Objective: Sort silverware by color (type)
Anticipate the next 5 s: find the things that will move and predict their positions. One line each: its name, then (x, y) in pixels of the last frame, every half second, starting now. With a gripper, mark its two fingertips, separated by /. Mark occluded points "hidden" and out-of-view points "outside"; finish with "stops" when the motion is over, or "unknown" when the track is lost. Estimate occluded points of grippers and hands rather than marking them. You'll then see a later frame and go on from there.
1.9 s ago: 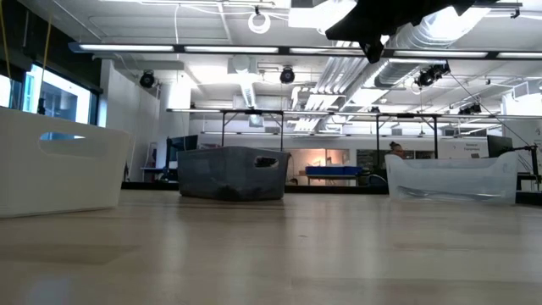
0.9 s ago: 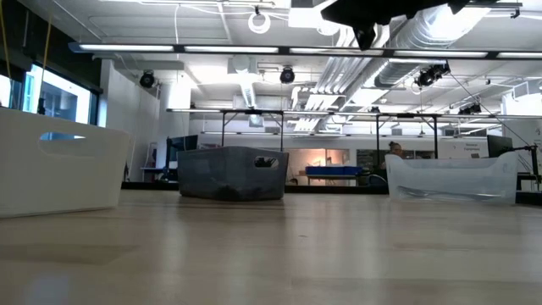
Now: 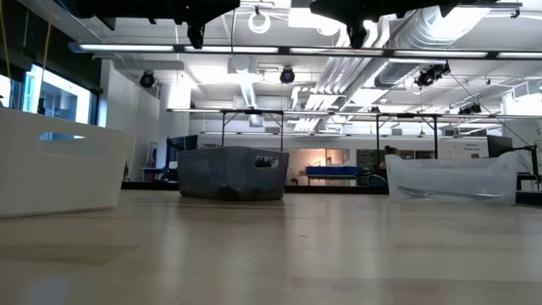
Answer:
gray spoon: (234, 17) (245, 19) (264, 37) (270, 38) (271, 38) (272, 38) (287, 38) (327, 34) (347, 19) (338, 7) (345, 17)
robot's left gripper: (239, 2)/(239, 2) (249, 6)/(249, 6) (268, 31)/(268, 31) (274, 28)/(274, 28) (274, 31)/(274, 31) (274, 31)/(274, 30) (264, 38)/(266, 31) (213, 32)/(214, 25) outside outside outside
robot's right gripper: (311, 11)/(311, 11) (286, 23)/(286, 23) (269, 55)/(278, 66) (266, 55)/(277, 66) (267, 55)/(273, 61) (268, 55)/(268, 56) (274, 58)/(274, 58) (337, 61)/(337, 61) (335, 9)/(335, 9) outside outside

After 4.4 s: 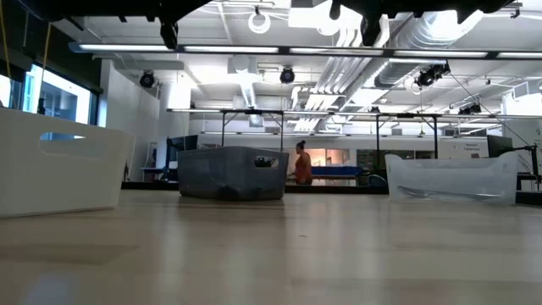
gray spoon: (338, 7) (338, 7) (375, 58) (420, 108) (442, 147) (444, 169) (436, 183) (437, 187) (438, 191) stops
robot's left gripper: outside outside (214, 5)/(214, 5) stops
robot's right gripper: outside outside (380, 76)/(380, 76) (451, 129)/(451, 129) (461, 158)/(461, 158) (460, 176)/(460, 176) (456, 187)/(456, 187) (455, 187)/(456, 187) (455, 180)/(457, 179) (436, 126)/(443, 130) (384, 61)/(389, 71)

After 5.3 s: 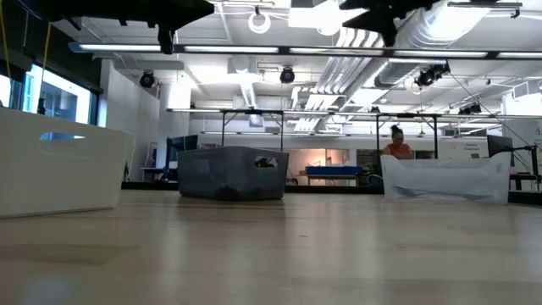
robot's left gripper: (214, 9)/(214, 9) outside outside outside outside outside outside outside (139, 4)/(139, 4) (146, 28)/(146, 28) (148, 54)/(148, 54)
robot's right gripper: (342, 13)/(343, 27) outside/(314, 5) outside outside outside outside outside outside (316, 2)/(316, 2) (327, 9)/(327, 9) (382, 20)/(382, 20)

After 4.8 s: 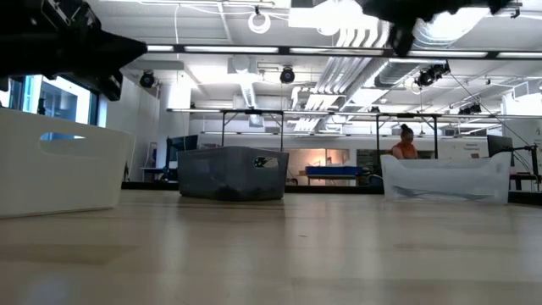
robot's left gripper: (148, 49)/(148, 49) (148, 55)/(148, 55) (148, 55)/(148, 55) (147, 54)/(147, 54) (138, 70)/(138, 70) (138, 70)/(138, 70) (138, 71)/(138, 71) (135, 68)/(135, 68) (136, 72)/(136, 72) stops
robot's right gripper: (361, 13)/(361, 13) (399, 41)/(399, 41) (418, 60)/(418, 60) (422, 103)/(422, 103) stops

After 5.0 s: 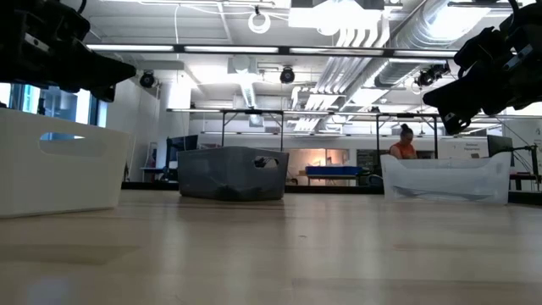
robot's right gripper: (422, 104)/(422, 104) (428, 73)/(428, 73) (427, 74)/(427, 74) (426, 79)/(426, 79) stops

